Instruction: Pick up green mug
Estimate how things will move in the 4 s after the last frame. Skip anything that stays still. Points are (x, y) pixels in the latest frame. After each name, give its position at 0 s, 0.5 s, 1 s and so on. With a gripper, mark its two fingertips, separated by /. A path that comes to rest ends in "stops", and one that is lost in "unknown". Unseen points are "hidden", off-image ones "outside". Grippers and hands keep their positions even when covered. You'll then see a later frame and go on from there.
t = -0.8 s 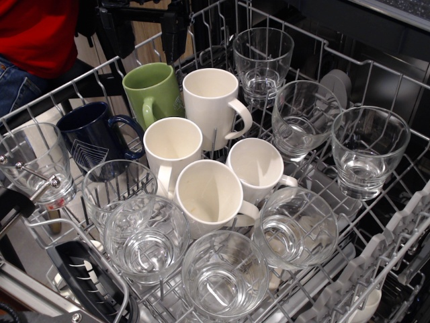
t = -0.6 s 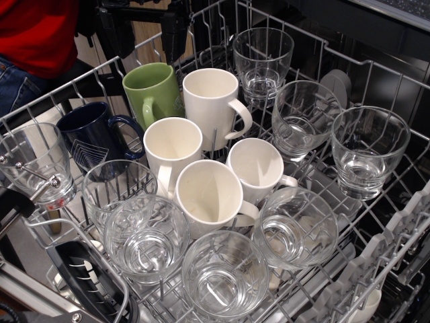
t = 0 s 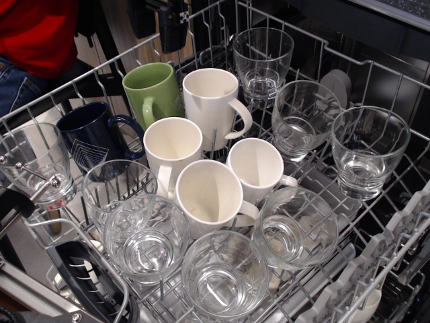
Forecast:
green mug: (154, 100) (154, 100) (154, 100) (154, 100) (154, 100) (153, 101) (150, 102) (144, 86) (129, 62)
black robot gripper: (143, 36)/(173, 51) (139, 47)/(153, 64) (144, 61)/(159, 80) (149, 76)/(166, 96) (154, 90)/(172, 112) (158, 86)/(173, 104) (156, 92)/(165, 106) (148, 74)/(156, 86) (132, 46)/(139, 57)

